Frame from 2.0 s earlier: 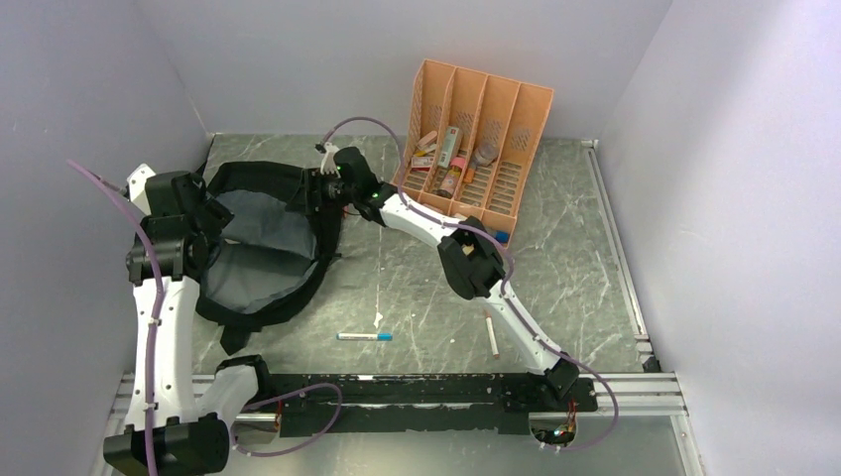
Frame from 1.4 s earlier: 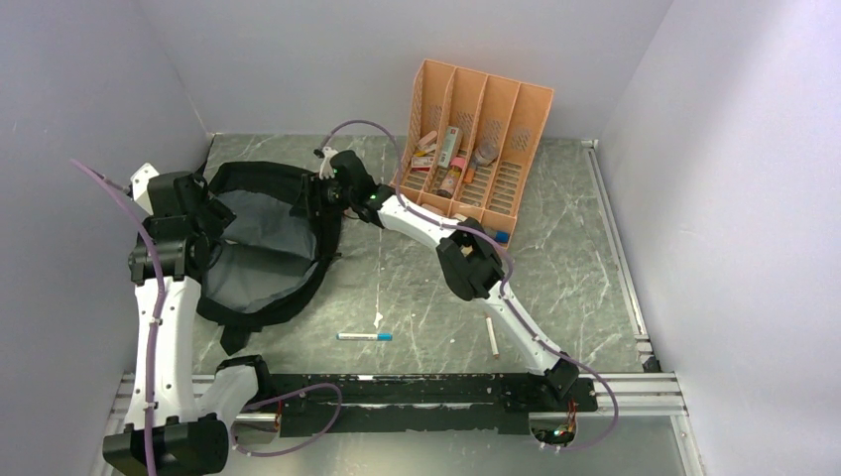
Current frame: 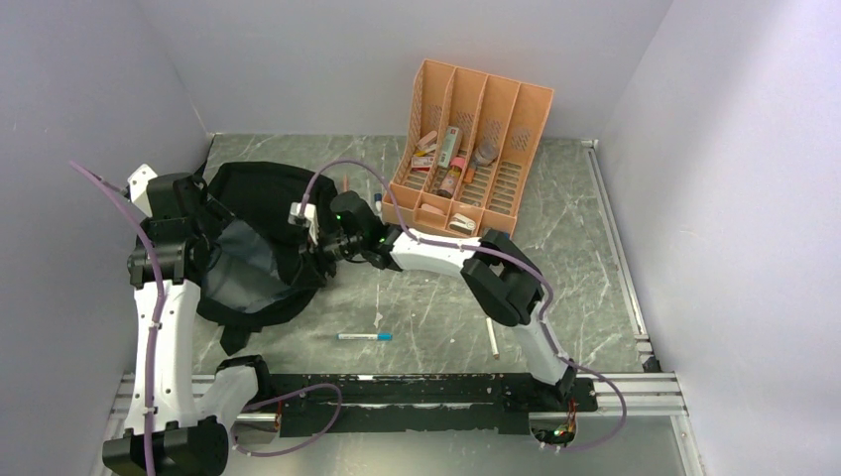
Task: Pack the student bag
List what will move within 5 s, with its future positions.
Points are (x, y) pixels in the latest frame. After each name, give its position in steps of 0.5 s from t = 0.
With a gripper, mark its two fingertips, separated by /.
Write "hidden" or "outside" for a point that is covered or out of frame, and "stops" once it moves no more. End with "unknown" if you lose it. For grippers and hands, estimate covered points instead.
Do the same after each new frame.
robot's left gripper: (196, 237)/(219, 213) (194, 242)/(218, 218) (225, 252)/(251, 234) (293, 244)/(317, 237) (305, 238)/(329, 232) (316, 243)/(337, 244) (317, 246)/(334, 248) (321, 247)/(327, 248) stops
robot's right gripper: (291, 288)/(293, 274) (289, 281)/(293, 267) (319, 233)/(339, 228) (350, 216)/(369, 217) (350, 224)/(368, 224) (349, 224)/(367, 224) (349, 224)/(367, 224) (349, 226)/(367, 227) (345, 231)/(361, 233) (320, 228)/(337, 233) (315, 238)/(326, 240)

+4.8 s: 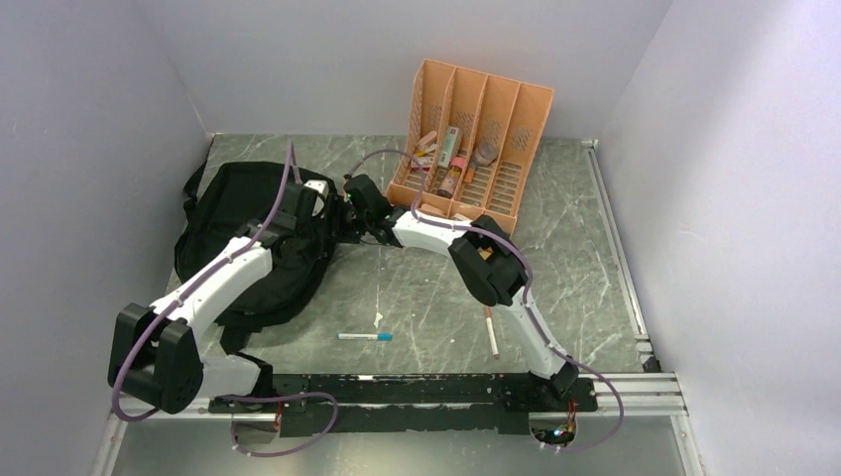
robot's left gripper: (321, 249)/(321, 249) (318, 252)/(318, 252) (308, 252)/(308, 252) (300, 253)/(300, 253) (299, 258)/(299, 258) (301, 251)/(308, 250) (300, 248)/(318, 242) (302, 246)/(325, 239) (296, 244)/(316, 237) (300, 239)/(319, 232) (314, 241)/(331, 235)
robot's right gripper: (312, 236)/(329, 240) (321, 236)/(322, 236) (315, 222)/(315, 222) (314, 216)/(314, 216) (335, 217)/(342, 217) (334, 225)/(345, 224) (344, 257)/(353, 252) (330, 265)/(339, 257) (328, 261)/(333, 257) (333, 264)/(333, 264) (334, 258)/(334, 258)

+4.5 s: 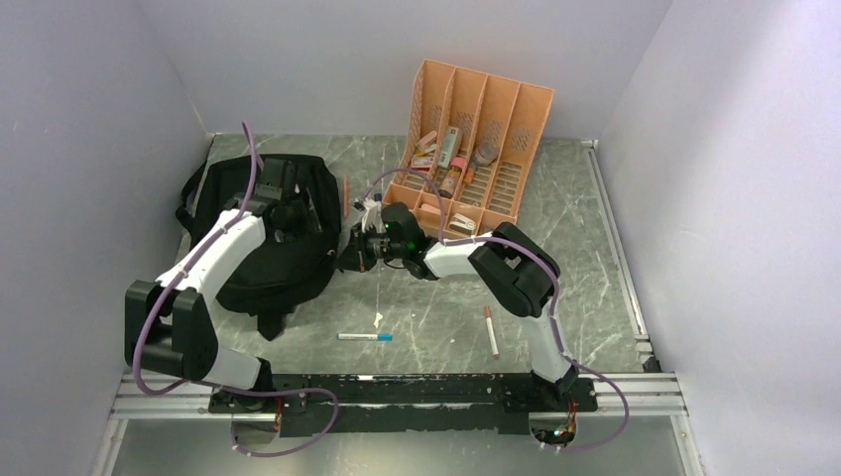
robot's left gripper: (301, 238)/(319, 232) (315, 241)/(332, 235) (322, 239)/(339, 234) (327, 233)/(343, 228) (340, 237)/(340, 237) (340, 239)/(340, 239) (340, 243)/(340, 243) (329, 239)/(340, 238) (295, 241)/(308, 240) (314, 259)/(323, 260) (330, 265)/(342, 269)
robot's right gripper: (334, 264)/(334, 264) (334, 258)/(334, 258) (336, 260)/(337, 260) (336, 261)/(337, 260) (338, 262)/(338, 262) (331, 267)/(332, 266) (325, 264)/(325, 263) (324, 267)/(324, 266) (342, 245)/(342, 245) stops

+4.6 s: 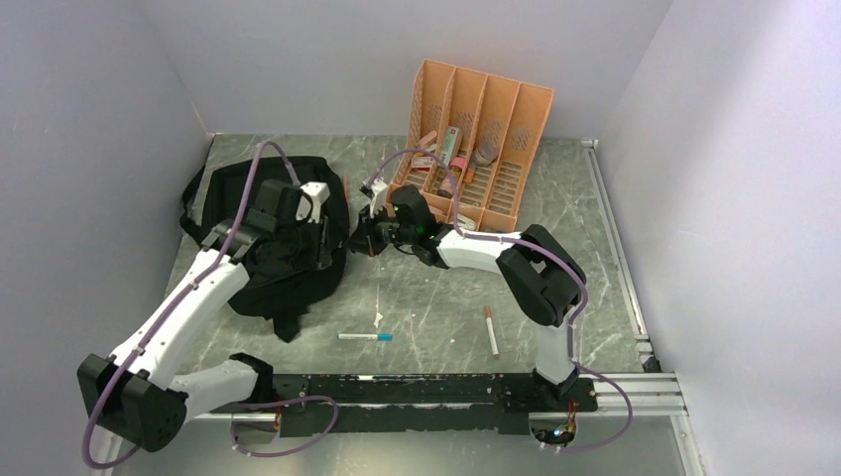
robot's left gripper: (321, 259)/(331, 261) (327, 264)/(340, 268) (320, 266)/(334, 271) (334, 277)/(334, 277) (318, 256)/(334, 262) (320, 264)/(334, 270) (316, 267)/(329, 273) (312, 264)/(324, 269) (309, 256)/(324, 261) (312, 269)/(325, 276) (331, 276)/(331, 276)

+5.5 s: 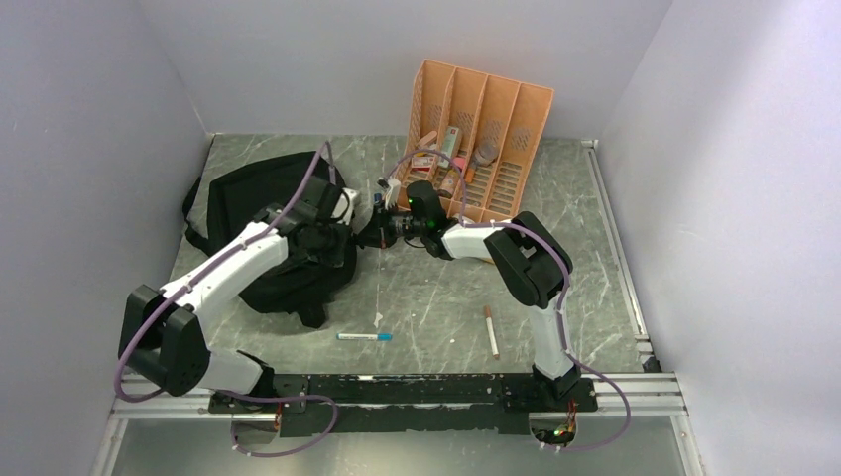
robot's left gripper: (344, 263)/(344, 263) (345, 264)/(346, 264) (347, 246)/(354, 247) (338, 242)/(348, 244) (319, 216)/(342, 214) (340, 220)/(358, 215) (322, 222)/(342, 218) (343, 241)/(362, 245) (348, 254)/(350, 255) (345, 252)/(345, 252) (342, 250)/(342, 250)
robot's right gripper: (355, 240)/(355, 240) (355, 239)/(356, 239) (356, 238)/(357, 238) (357, 239)/(357, 239) (359, 242)/(359, 242) (357, 227)/(358, 227) (358, 226)/(358, 226) (357, 225)/(357, 224) (356, 224)/(356, 224) (351, 212)/(352, 212) (352, 208)/(353, 208)

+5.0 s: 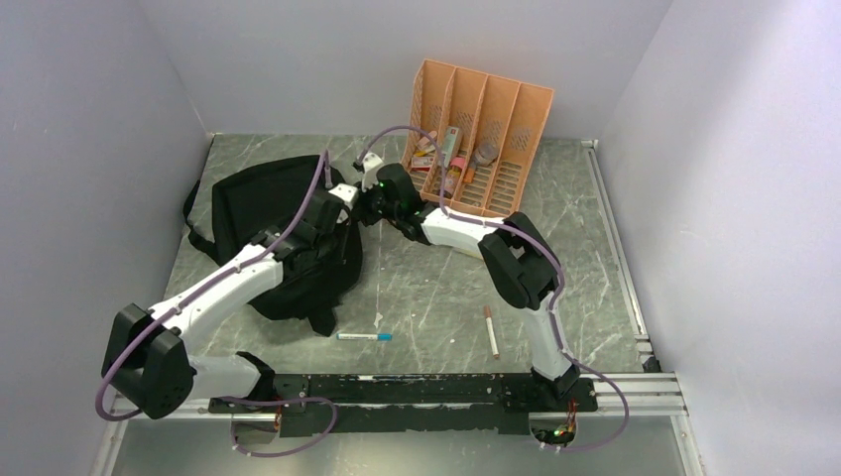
robot's left gripper: (342, 250)/(342, 250) (337, 250)/(342, 252) (321, 213)/(343, 211) (344, 211)/(362, 206) (355, 209)/(371, 204) (347, 211)/(365, 206) (349, 221)/(366, 216) (359, 219)/(359, 219) (359, 214)/(359, 214) (346, 210)/(358, 205) (327, 222)/(349, 218)
robot's right gripper: (353, 208)/(353, 208) (358, 206)/(358, 205) (369, 218)/(370, 218) (369, 221)/(369, 221) (368, 222)/(368, 222) (368, 223)/(369, 223) (366, 225)/(366, 225) (368, 231)/(368, 231) (346, 258)/(346, 258) (338, 271)/(338, 271) (346, 267)/(346, 267)

